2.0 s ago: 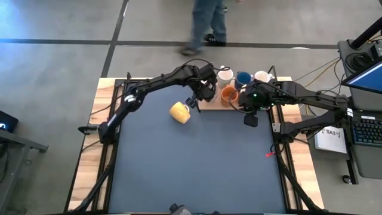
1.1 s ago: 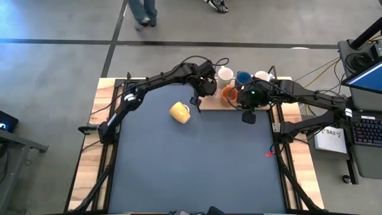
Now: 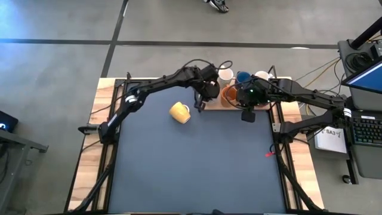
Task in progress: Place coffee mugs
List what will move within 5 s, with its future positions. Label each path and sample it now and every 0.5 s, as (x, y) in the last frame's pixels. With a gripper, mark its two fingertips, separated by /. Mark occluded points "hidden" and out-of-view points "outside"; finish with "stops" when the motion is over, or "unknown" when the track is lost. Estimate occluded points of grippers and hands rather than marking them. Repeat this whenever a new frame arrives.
white mug with grey pattern: (211, 93) (211, 93) (209, 91) (209, 91) (209, 91) (209, 90) (209, 90) (209, 87) (208, 84) stops
robot's left gripper: (213, 97)/(212, 100) (207, 99)/(206, 102) (203, 126)/(202, 129) (198, 140)/(197, 143) (191, 138)/(191, 140) (191, 138)/(191, 141) (191, 138)/(190, 141) (188, 136)/(188, 139) stops
robot's right gripper: (237, 105)/(237, 102) (235, 104)/(235, 101) (225, 100)/(224, 98) (218, 99)/(218, 96) (217, 97)/(217, 94) (215, 94)/(215, 91) (213, 96)/(212, 93) (211, 90)/(211, 90) (211, 88)/(211, 88) stops

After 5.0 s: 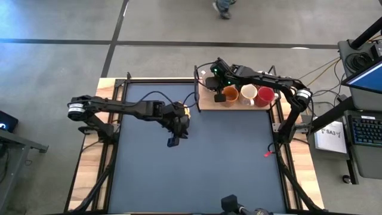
yellow mug: (180, 112) (180, 112) (180, 112) (180, 113) (180, 113) (180, 113) (183, 113) (184, 112) (180, 110) (176, 119) (184, 127)
robot's left gripper: (188, 135)/(188, 138) (188, 134)/(188, 137) (189, 133)/(188, 135) (186, 129)/(186, 132) (171, 116)/(172, 119) (168, 109)/(169, 112) (172, 106)/(174, 111) (178, 116)/(178, 120) (176, 116)/(176, 116) (173, 123)/(173, 123) (182, 132)/(182, 132)
robot's right gripper: (210, 86)/(210, 86) (210, 86)/(210, 86) (210, 86)/(210, 84) (210, 82)/(210, 79) (216, 81)/(216, 79) (218, 83)/(219, 80) (219, 84)/(220, 82) (220, 84)/(220, 82) (222, 86)/(222, 84) (225, 89)/(226, 86) (226, 92)/(226, 90)

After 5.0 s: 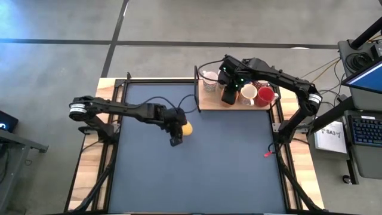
yellow mug: (184, 127) (195, 124) (197, 124) (199, 124) (200, 124) (200, 124) (200, 124) (201, 122) (206, 115) (210, 104) (211, 99)
robot's left gripper: (182, 132)/(182, 132) (192, 130)/(192, 130) (197, 129)/(197, 131) (192, 124)/(193, 127) (178, 125)/(180, 128) (171, 124)/(173, 127) stops
robot's right gripper: (226, 92)/(226, 90) (225, 95)/(225, 93) (226, 96)/(226, 93) (225, 99)/(225, 96) (212, 125)/(211, 122) (207, 130)/(206, 128) (207, 133)/(204, 129) (205, 127)/(205, 127) (210, 121)/(210, 121) (214, 108)/(214, 108) (214, 106)/(214, 106)

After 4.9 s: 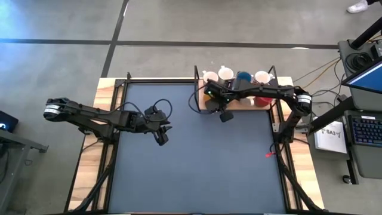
robot's left gripper: (170, 124)/(172, 127) (170, 124)/(172, 127) (170, 124)/(172, 127) (171, 124)/(172, 127) (171, 124)/(172, 127) (171, 123)/(172, 127) (166, 122)/(167, 125) (163, 121)/(164, 124) (161, 122)/(162, 125) stops
robot's right gripper: (214, 107)/(213, 107) (214, 104)/(214, 104) (214, 104)/(213, 102) (214, 102)/(213, 101) (215, 103)/(215, 100) (216, 103)/(215, 100) (221, 111)/(221, 109) (223, 119)/(223, 116) (227, 123)/(227, 121) (231, 126)/(231, 124) (231, 127)/(231, 125)

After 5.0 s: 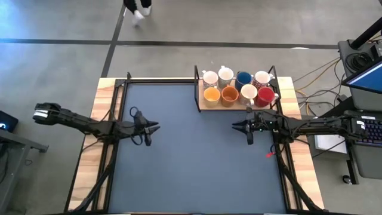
robot's left gripper: (159, 124)/(160, 127) (161, 123)/(162, 126) (158, 117)/(159, 120) (151, 111)/(151, 114) (145, 109)/(145, 112) stops
robot's right gripper: (231, 127)/(231, 125) (231, 127)/(231, 125) (232, 124)/(233, 122) (237, 120)/(237, 118) (243, 117)/(243, 115) stops

